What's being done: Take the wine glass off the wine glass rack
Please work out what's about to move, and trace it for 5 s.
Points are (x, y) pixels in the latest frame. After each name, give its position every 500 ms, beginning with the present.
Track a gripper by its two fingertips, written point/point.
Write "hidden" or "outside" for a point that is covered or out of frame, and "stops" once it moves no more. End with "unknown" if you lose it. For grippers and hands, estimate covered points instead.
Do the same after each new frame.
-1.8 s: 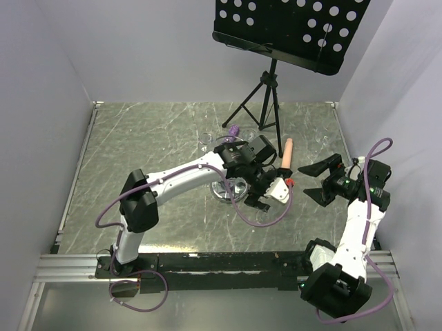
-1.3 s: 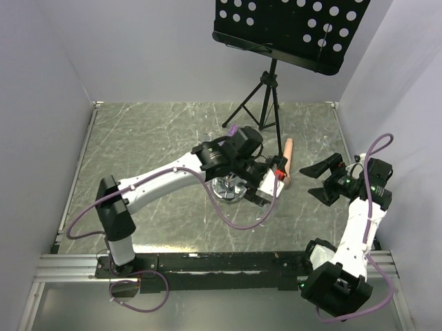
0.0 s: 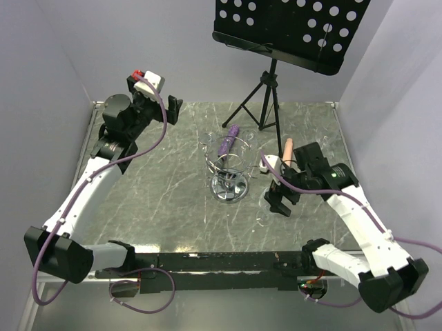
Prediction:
clear wine glass: (266, 208) (267, 208) (272, 206) (291, 198) (313, 180) (321, 165) (323, 163) (328, 160) (331, 156) stops
robot's left gripper: (157, 88)/(182, 100) (157, 92)/(182, 105) (158, 94)/(183, 107) (160, 94)/(184, 108) (162, 95)/(186, 109) (163, 95)/(186, 110) (163, 96)/(186, 110) (164, 96)/(187, 111) (165, 97)/(187, 112) (181, 118)/(197, 136) (190, 132)/(199, 153)
robot's right gripper: (270, 210)/(278, 187) (267, 208)/(273, 187) (268, 208)/(276, 190) (289, 195)/(302, 181) (312, 174)/(329, 165) (320, 155)/(338, 149) (322, 155)/(340, 149) (321, 158)/(339, 152) (323, 152)/(346, 146) (295, 147)/(317, 133) (269, 169)/(284, 151)

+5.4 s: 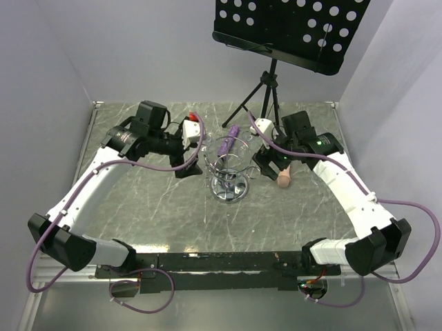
clear wine glass: (248, 142) (246, 143) (248, 149) (248, 153) (247, 154) (247, 154) (247, 154) (249, 153) (252, 150) (257, 147) (266, 145)
clear wine glass: (207, 143) (209, 140) (214, 136) (218, 134) (217, 134) (216, 134) (216, 134) (215, 134) stops
chrome wine glass rack: (229, 169) (227, 169) (224, 167) (221, 165) (220, 164) (220, 164) (220, 164) (221, 165) stops
robot's left gripper: (198, 147)/(202, 172) (192, 140)/(201, 164) (183, 127)/(194, 152) (179, 119)/(190, 143) (173, 123)/(184, 148) (173, 125)/(184, 150) (172, 126)/(183, 151) (172, 126)/(183, 151) (173, 128)/(183, 153) stops
robot's right gripper: (262, 173)/(274, 154) (255, 179)/(266, 160) (264, 179)/(277, 160) (264, 191)/(277, 170) (253, 183)/(265, 166) (245, 171)/(258, 156) (242, 165)/(255, 154) (244, 164)/(255, 154) (249, 160)/(261, 150) (253, 154)/(267, 145) (259, 142)/(261, 142)

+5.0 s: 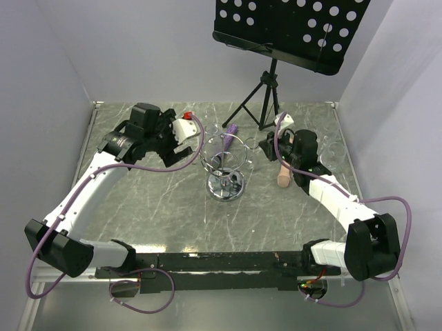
clear wine glass: (267, 145) (268, 158) (279, 166) (285, 178) (290, 188) (288, 185) (287, 180) (294, 178) (312, 190) (324, 198) (304, 176)
beige tapered stick: (285, 163) (287, 163) (302, 164) (306, 165) stops
robot's left gripper: (172, 131)/(183, 155) (172, 131)/(183, 156) (173, 134)/(183, 158) (173, 137)/(184, 161) (174, 138)/(185, 162) (174, 138)/(185, 162) (175, 137)/(186, 161) (176, 140)/(186, 164) (178, 140)/(189, 164) stops
robot's right gripper: (259, 143)/(261, 142) (259, 152)/(267, 146) (269, 165)/(279, 156) (280, 176)/(290, 163) (289, 193)/(295, 178) (287, 182)/(292, 170) (284, 167)/(285, 166) (287, 166)/(288, 165) (306, 186)/(307, 185) (331, 199)/(332, 199) (310, 176)/(311, 175)

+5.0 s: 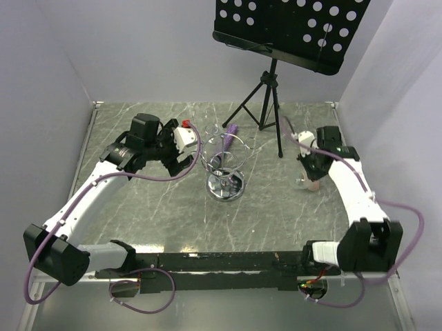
clear wine glass: (305, 177) (300, 160) (295, 161) stops
robot's left gripper: (180, 141)/(190, 165) (180, 141)/(190, 165) (179, 141)/(189, 165) (179, 140)/(189, 164) (177, 142)/(187, 165) (177, 140)/(187, 166) (185, 142)/(192, 168) (191, 140)/(198, 165) (190, 135)/(199, 159) (182, 129)/(193, 152) (179, 135)/(188, 160)
robot's right gripper: (310, 177)/(311, 177) (305, 161)/(306, 160) (298, 163)/(307, 162) (295, 158)/(306, 156) (292, 155)/(309, 152) (272, 153)/(292, 144) (253, 146)/(272, 135) (249, 148)/(267, 136) (254, 155)/(273, 143) (260, 168)/(278, 154) (260, 142)/(280, 131)

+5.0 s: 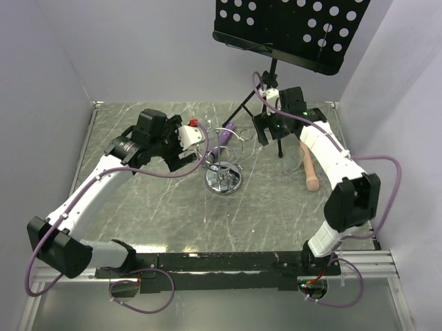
clear wine glass: (207, 129) (207, 129) (209, 129) (218, 128) (227, 130) (232, 131) (234, 132) stops
chrome wine glass rack: (222, 159) (222, 158) (222, 158) (221, 159) (219, 158) (218, 157) (217, 157) (217, 157) (217, 157) (216, 155) (212, 153)
robot's left gripper: (178, 136)/(188, 160) (180, 145)/(186, 171) (185, 135)/(195, 160) (179, 126)/(192, 149) (178, 113)/(192, 135) (181, 106)/(194, 127) (176, 107)/(190, 129) (162, 127)/(174, 152) (186, 143)/(192, 170) (181, 135)/(191, 160) (170, 126)/(182, 149)
robot's right gripper: (260, 141)/(279, 130) (250, 124)/(269, 114) (242, 129)/(259, 117) (247, 141)/(265, 127) (252, 158)/(269, 143) (247, 166)/(263, 149) (257, 163)/(274, 148) (256, 150)/(275, 135) (252, 150)/(270, 134) (245, 153)/(262, 136) (247, 161)/(264, 143)

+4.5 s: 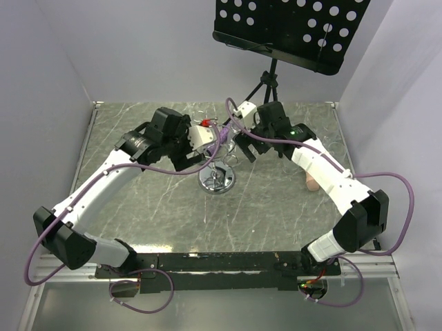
clear wine glass: (233, 133) (235, 136) (236, 137) (236, 137) (236, 137) (236, 137) (237, 136) (239, 136) (240, 134) (242, 133) (250, 129)
robot's left gripper: (181, 135)/(191, 160) (170, 126)/(182, 149) (169, 130)/(180, 154) (170, 131)/(186, 154) (158, 98)/(180, 119) (157, 93)/(177, 115) stops
robot's right gripper: (245, 153)/(262, 136) (247, 161)/(264, 143) (256, 164)/(272, 149) (242, 161)/(253, 145) (238, 158)/(248, 140) (234, 151)/(244, 132) (227, 150)/(235, 132) (230, 144)/(239, 129) (233, 140)/(243, 126) (237, 136)/(248, 122) (241, 134)/(253, 121)

